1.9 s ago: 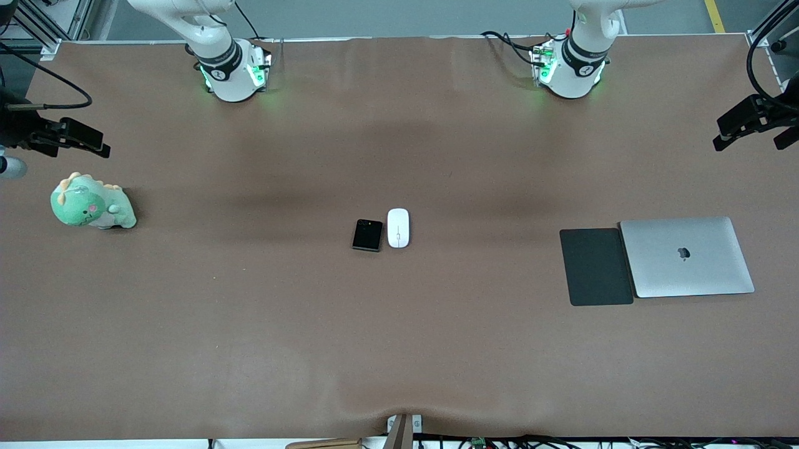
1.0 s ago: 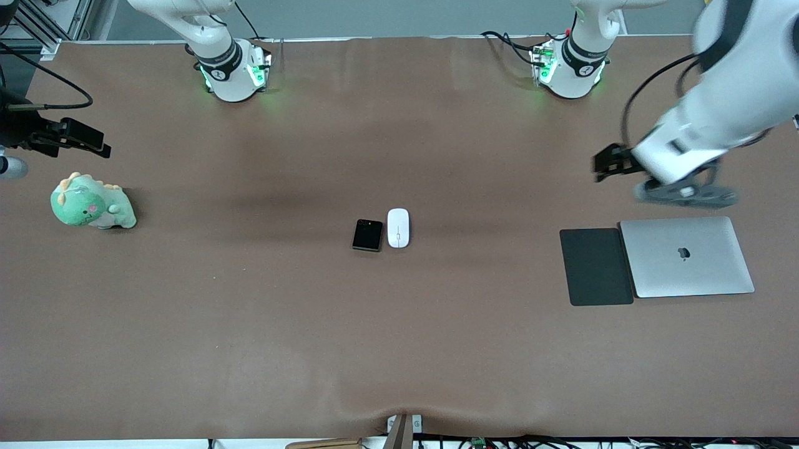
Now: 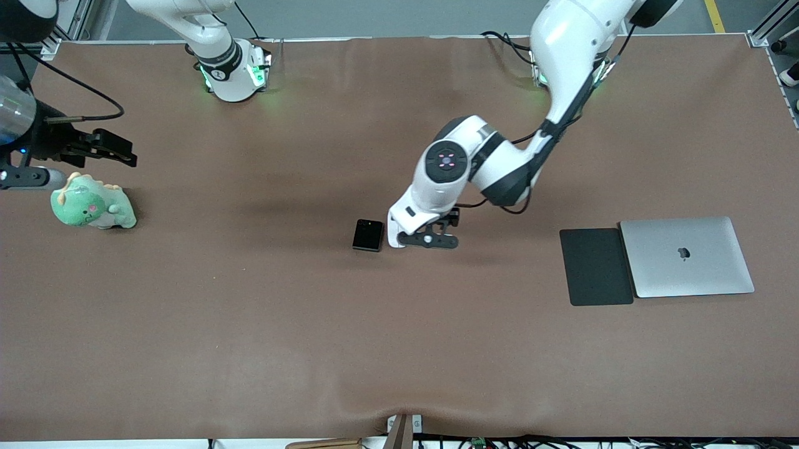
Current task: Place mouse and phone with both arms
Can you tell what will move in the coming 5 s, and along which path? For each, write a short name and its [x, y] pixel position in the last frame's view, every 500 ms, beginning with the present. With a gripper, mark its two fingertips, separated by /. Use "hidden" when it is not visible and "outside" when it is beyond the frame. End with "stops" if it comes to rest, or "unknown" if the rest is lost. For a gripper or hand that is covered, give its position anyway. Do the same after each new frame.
white computer mouse: [398, 227] hidden hidden hidden [398, 227] hidden [546, 279] [582, 278] [598, 274] stops
robot's left gripper: [403, 222]/[439, 226] [389, 234]/[421, 235] [386, 235]/[415, 234] [384, 231]/[410, 230] [384, 232]/[404, 231] [425, 263]/[448, 261] [518, 291]/[542, 288] [577, 291]/[598, 287] [595, 279]/[616, 277] [585, 275]/[606, 274] [584, 275]/[612, 273]
robot's right gripper: [87, 163]/[134, 162] [112, 166]/[160, 164] [129, 178]/[175, 176] [154, 200]/[198, 197] [206, 230]/[246, 227] [260, 251]/[297, 249] [318, 247]/[352, 246] [340, 243]/[372, 243] [352, 241]/[383, 242] stops

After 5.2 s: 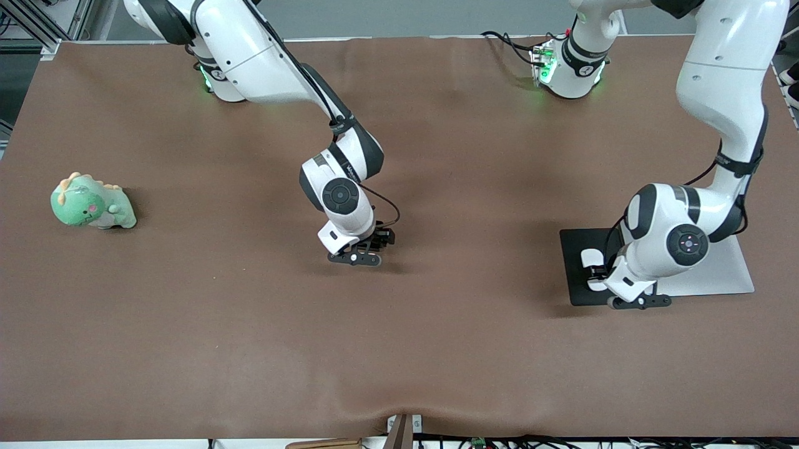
small black phone: [368, 234] [363, 238] [326, 248] [252, 250] [176, 235] [155, 227] stops
robot's left gripper: [586, 278]/[620, 275] [649, 286]/[693, 280] [703, 229]/[759, 219] [696, 176]/[753, 168] [692, 143]/[749, 137] [687, 143]/[743, 136] [683, 147]/[738, 141] [683, 146]/[738, 140] [683, 145]/[738, 139] [687, 143]/[742, 136] [689, 143]/[744, 136]
robot's right gripper: [353, 240]/[384, 243] [355, 241]/[381, 244] [317, 252]/[344, 258] [228, 265]/[257, 268] [153, 242]/[180, 244] [141, 234]/[167, 235] [140, 232]/[165, 233] [135, 235]/[165, 235] [114, 242]/[150, 240] [115, 218]/[156, 219] [87, 185]/[132, 187]

